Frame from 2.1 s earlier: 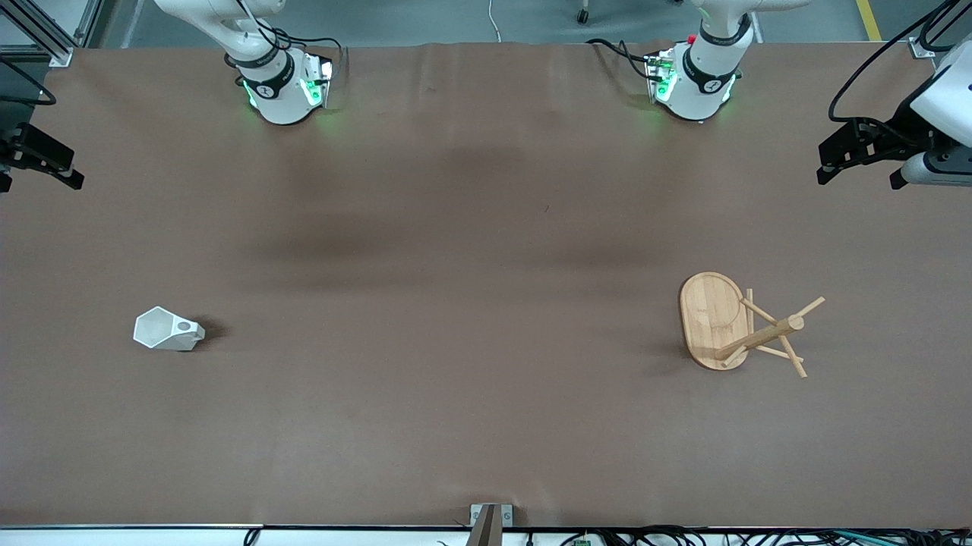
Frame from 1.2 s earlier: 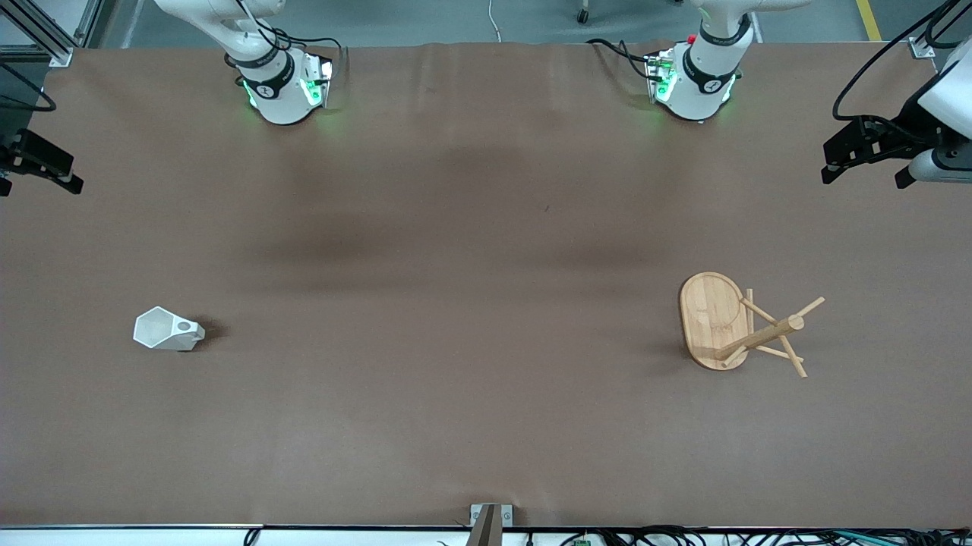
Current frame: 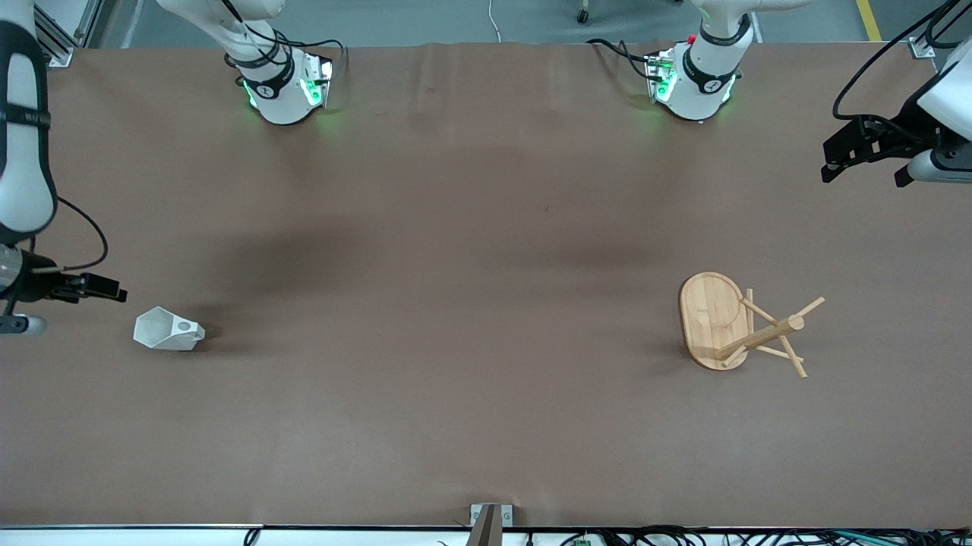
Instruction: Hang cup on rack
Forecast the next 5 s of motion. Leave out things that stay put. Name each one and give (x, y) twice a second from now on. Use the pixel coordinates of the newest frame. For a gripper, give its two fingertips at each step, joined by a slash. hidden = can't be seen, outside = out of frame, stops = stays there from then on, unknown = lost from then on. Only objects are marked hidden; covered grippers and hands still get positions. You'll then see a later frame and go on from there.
white faceted cup: (167, 329) (168, 330) (168, 330) (174, 329) (204, 317) (286, 297) (371, 277) (435, 263) (481, 250) (495, 240) (509, 230)
robot's left gripper: (826, 178)/(894, 181) (824, 176)/(892, 180) (823, 175)/(891, 179) (823, 175)/(891, 179) (824, 175)/(891, 179) (823, 175)/(891, 179) (822, 175)/(890, 179) (815, 174)/(882, 179) (710, 150)/(773, 171) (627, 139)/(681, 173) (606, 153)/(650, 195)
robot's right gripper: (76, 297)/(120, 296) (114, 314)/(148, 313) (141, 327)/(161, 326) (149, 330)/(150, 330) (172, 320)/(174, 320) (268, 302)/(269, 301) (363, 280)/(363, 280) (442, 256)/(442, 255) (473, 256)/(473, 256) (482, 252)/(482, 252) (503, 230)/(503, 229)

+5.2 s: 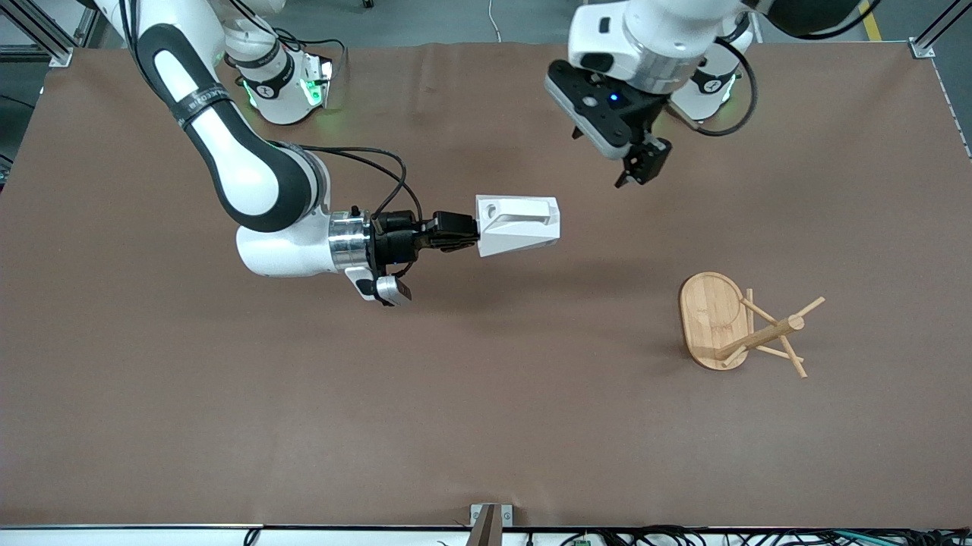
robot's left gripper: (580, 139)/(619, 183) (574, 141)/(605, 189) (560, 157)/(589, 208) (544, 162)/(571, 213) (538, 176)/(560, 227) (537, 183)/(556, 234) (530, 189)/(548, 241) (530, 194)/(545, 242) (529, 204)/(543, 245) stops
robot's right gripper: (505, 227)/(505, 227) (505, 227)/(505, 227) (505, 227)/(506, 226) (506, 227)/(506, 226) (506, 226)/(507, 225) (507, 226)/(507, 225) (507, 226)/(507, 225) (508, 224)/(508, 224) (507, 226)/(507, 226) (507, 229)/(507, 224) (461, 268)/(461, 252)

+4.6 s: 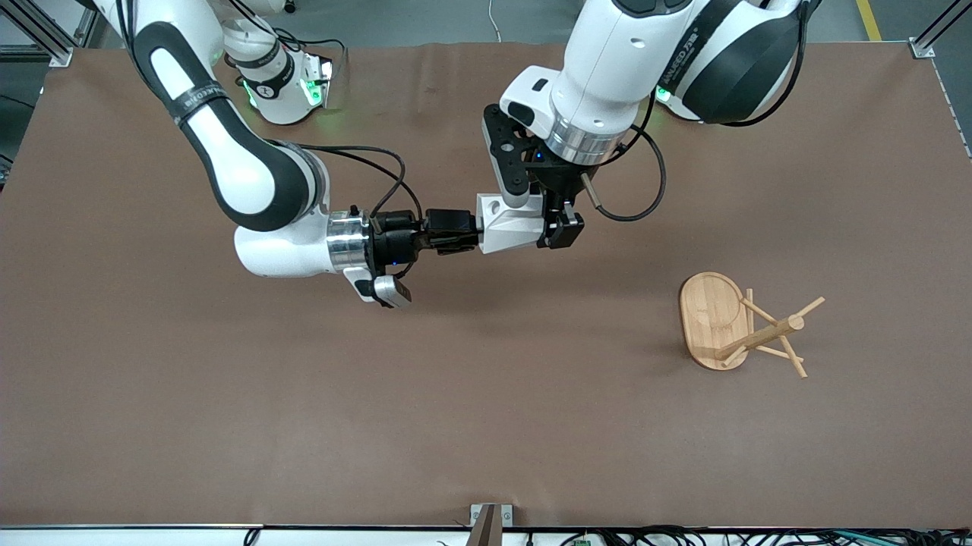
white faceted cup: (518, 223) (521, 229) (578, 251) (637, 273) (668, 281) (692, 285) (697, 291) (699, 298) (702, 296) (713, 299) (718, 304)
robot's left gripper: (529, 203)/(542, 244) (534, 205)/(554, 244) (570, 206)/(607, 236) (632, 237)/(675, 258) (641, 235)/(685, 247) (675, 250)/(718, 257) (676, 266)/(717, 272) (680, 273)/(719, 280) (685, 271)/(723, 278) (697, 273)/(735, 281) (704, 278)/(742, 287)
robot's right gripper: (505, 231)/(506, 223) (427, 291)/(430, 274) (307, 339)/(321, 323) (193, 330)/(231, 316) (76, 268)/(134, 262) (37, 210)/(99, 206) (29, 196)/(92, 195) (27, 198)/(91, 198) stops

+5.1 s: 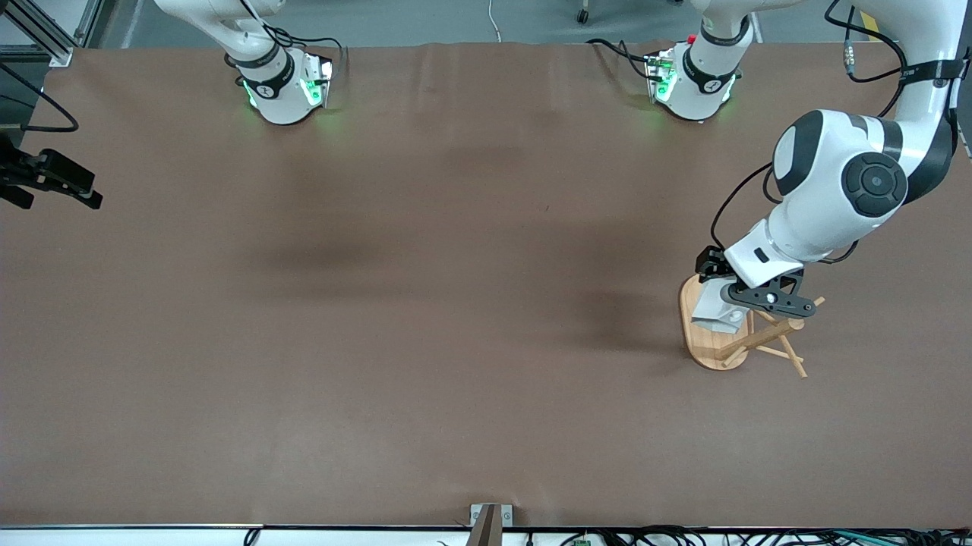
white faceted cup: (720, 305) (733, 309) (740, 316) (744, 325) stops
robot's left gripper: (705, 279)/(742, 288) (717, 283)/(755, 292) (727, 289)/(765, 299) (727, 293)/(776, 305) (743, 300)/(795, 313) (777, 289)/(834, 299) (803, 267)/(865, 275) (839, 239)/(907, 247) (843, 201)/(916, 208) (828, 174)/(899, 181) (814, 169)/(882, 173)

